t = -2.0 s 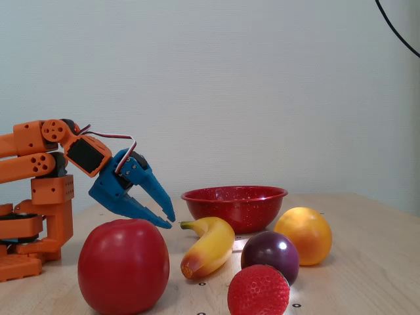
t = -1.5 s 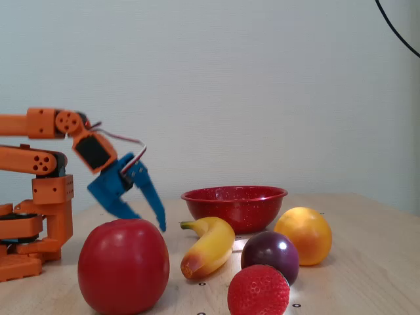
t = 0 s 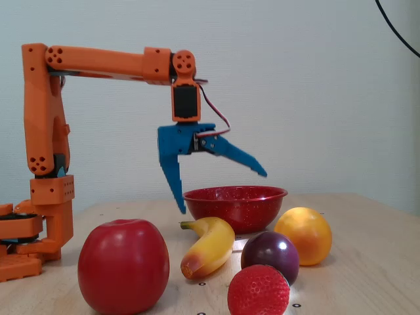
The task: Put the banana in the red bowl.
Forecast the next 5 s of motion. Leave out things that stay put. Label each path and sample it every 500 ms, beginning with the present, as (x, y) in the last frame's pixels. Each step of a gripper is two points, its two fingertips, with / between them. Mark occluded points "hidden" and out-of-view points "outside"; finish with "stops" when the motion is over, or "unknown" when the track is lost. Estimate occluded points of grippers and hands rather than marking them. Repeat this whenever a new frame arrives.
yellow banana: (210, 247) (210, 247) (209, 247) (210, 247) (210, 247) (210, 247) (210, 247) (210, 247) (207, 247) (193, 230) (203, 189)
blue gripper: (184, 213)/(266, 176) (195, 235)/(285, 196) (198, 242)/(291, 215) (198, 244)/(289, 216) (195, 248)/(286, 221) (192, 251)/(277, 230) (191, 252)/(266, 239) (190, 252)/(260, 243) (193, 249)/(241, 252) (182, 231)/(217, 243) (194, 191)/(231, 198)

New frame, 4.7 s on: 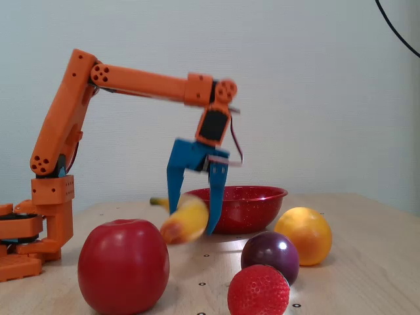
yellow banana: (185, 219) (214, 172) (240, 131) (219, 152) (214, 181) (211, 186) (210, 186) (212, 183) stops
blue gripper: (173, 220)/(208, 234) (207, 178)/(240, 175) (240, 144)/(264, 119) (220, 163)/(240, 141) (218, 188)/(244, 159) (227, 165)/(239, 154) (207, 143)/(212, 137) (165, 165)/(169, 159) (160, 189)/(164, 183) (165, 211)/(169, 204) (169, 228)/(173, 222)

